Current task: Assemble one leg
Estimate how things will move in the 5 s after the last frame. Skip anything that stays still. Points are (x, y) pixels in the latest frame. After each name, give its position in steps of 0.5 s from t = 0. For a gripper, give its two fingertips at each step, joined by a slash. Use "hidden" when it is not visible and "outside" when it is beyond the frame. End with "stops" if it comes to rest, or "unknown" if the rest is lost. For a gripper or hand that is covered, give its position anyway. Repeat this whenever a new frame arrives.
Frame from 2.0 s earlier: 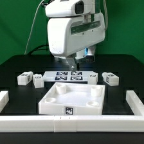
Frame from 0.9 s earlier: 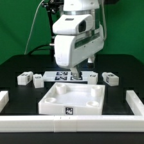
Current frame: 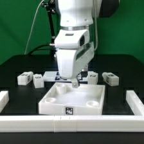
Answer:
white square tabletop: (73, 99) (73, 99) (73, 99) (73, 100) (72, 101) (73, 102) (87, 103) (86, 103) (101, 105) stops
gripper: (76, 86)/(83, 77) (79, 87)/(84, 78) (78, 95)/(82, 86) (79, 93)/(81, 88) (80, 91)/(80, 90) (80, 91)/(80, 91) (89, 93)/(89, 92) (89, 93)/(89, 92) (100, 95)/(100, 94) (100, 95)/(100, 93) (99, 99)/(99, 91)

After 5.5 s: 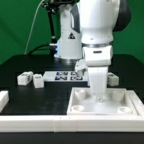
white table leg with markers: (111, 79) (111, 79) (111, 79) (111, 79) (111, 79) (111, 79) (111, 79) hidden hidden hidden (112, 59)
gripper: (99, 100)/(99, 90) (101, 82)/(104, 75) (99, 83)/(106, 76) (100, 80)/(117, 76) (104, 79)/(122, 76) (108, 77)/(126, 74) (105, 79)/(121, 77) (105, 81)/(120, 79) (109, 80)/(117, 79) (109, 80)/(117, 78) (109, 63)/(117, 62)

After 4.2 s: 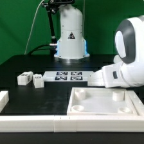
white table leg with markers: hidden hidden (112, 59) (114, 63) (115, 58) (115, 66) (119, 65) (124, 66) (129, 75) (131, 84) (129, 88)
gripper: (109, 80)/(117, 79) (110, 74)/(117, 73) (110, 61)/(118, 60) (111, 63)/(120, 62) (111, 58)/(120, 56) (112, 63)/(120, 61) (116, 59)/(125, 58) (116, 59)/(126, 58) (124, 70)/(135, 68) (126, 80)/(135, 78) (122, 82)/(132, 80)

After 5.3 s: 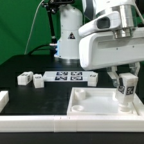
white table leg with markers: (126, 90) (129, 94) (129, 96) (130, 96) stops
gripper: (121, 85)/(131, 83) (123, 89)/(133, 87) (124, 91)/(133, 89) (118, 92)/(139, 88) (118, 91)/(139, 87) (120, 87)/(141, 82) (118, 89)/(139, 82) (119, 89)/(140, 81) (128, 89)/outside (130, 89)/(140, 86) (130, 89)/(139, 86)

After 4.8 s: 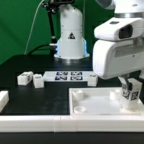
white table leg with markers: (130, 96) (130, 96) (130, 96) (130, 96) (129, 97) (130, 97) (130, 97) (129, 97) (129, 97) (129, 97) (128, 97)
gripper: (130, 89)/(139, 86) (129, 89)/(140, 86) (124, 88)/(138, 88) (122, 87)/(134, 90) (124, 87)/(133, 90) (119, 87)/(143, 91) (120, 89)/outside (118, 92)/(143, 87) (125, 90)/(136, 88) (122, 89)/(135, 89) (122, 88)/(133, 91)

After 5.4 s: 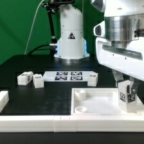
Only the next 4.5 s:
gripper: (123, 88)/(131, 92) (122, 87)/(140, 91) (117, 88)/outside (116, 91)/(143, 88) (124, 90)/(135, 89) (123, 89)/(136, 89) (124, 88)/(135, 91) (126, 88)/(134, 92) (120, 86)/(141, 94) (117, 88)/outside

